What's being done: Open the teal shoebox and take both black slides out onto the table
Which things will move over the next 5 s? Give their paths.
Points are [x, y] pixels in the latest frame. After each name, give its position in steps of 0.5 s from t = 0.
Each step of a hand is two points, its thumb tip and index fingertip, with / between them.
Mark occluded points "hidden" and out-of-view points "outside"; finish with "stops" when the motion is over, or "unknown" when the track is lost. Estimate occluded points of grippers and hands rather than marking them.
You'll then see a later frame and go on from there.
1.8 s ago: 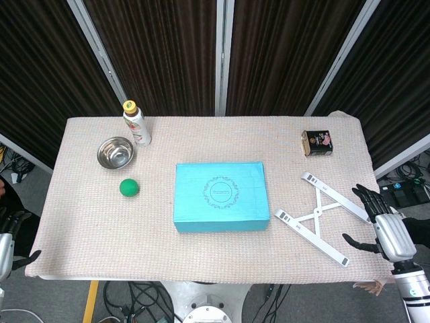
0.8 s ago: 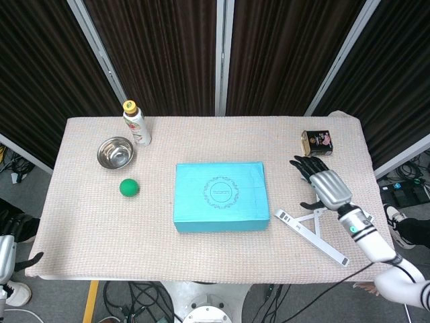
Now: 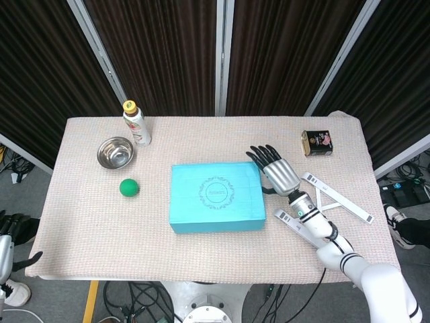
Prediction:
teal shoebox: [217, 197] [214, 199] [216, 191] [218, 181] [217, 178] stops
black slide sandal: hidden hidden hidden [215, 211] [215, 211] [215, 211] [215, 211] [215, 211] [216, 213] [212, 216] [211, 203]
left robot hand: [42, 252]/[30, 217] [44, 252]/[33, 215] [43, 253]/[33, 216] [42, 253]/[31, 217] [41, 254]/[30, 218] [41, 256]/[30, 221] [41, 258]/[30, 223] stops
right robot hand: [261, 188]/[246, 153] [266, 192]/[249, 175] [263, 180]/[263, 165] [259, 164]/[273, 149] [270, 157]/[291, 121] [256, 203]/[248, 164] [242, 217]/[228, 184] [235, 221]/[221, 193] [236, 224]/[221, 197] [228, 222]/[215, 201] [230, 208]/[222, 188]

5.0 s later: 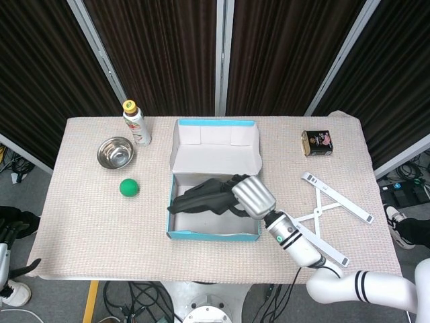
black slide sandal: [211, 203] [261, 178] [293, 160] [291, 159] [288, 161] stops
black slide sandal: [213, 195] [213, 195] [213, 195] [213, 195] [213, 195] [213, 195] [215, 197] [217, 199] [219, 202] [217, 199] [198, 180]
left robot hand: [40, 259]/[30, 225] [43, 256]/[33, 221] [45, 250]/[36, 215] [65, 226]/[62, 189] [137, 201]/[144, 168] [168, 203]/[189, 177] [184, 210]/[203, 183] [196, 215]/[209, 187] [198, 216]/[212, 190] [195, 210]/[210, 187] [171, 194]/[184, 171]
right robot hand: [230, 208]/[222, 188] [281, 196]/[275, 172] [308, 185]/[310, 157] [309, 180]/[319, 141] [322, 173]/[336, 130] [325, 172]/[341, 129] [328, 171]/[345, 129] [331, 171]/[349, 129] [332, 170]/[350, 128] [335, 169]/[355, 125] [337, 168]/[357, 124]

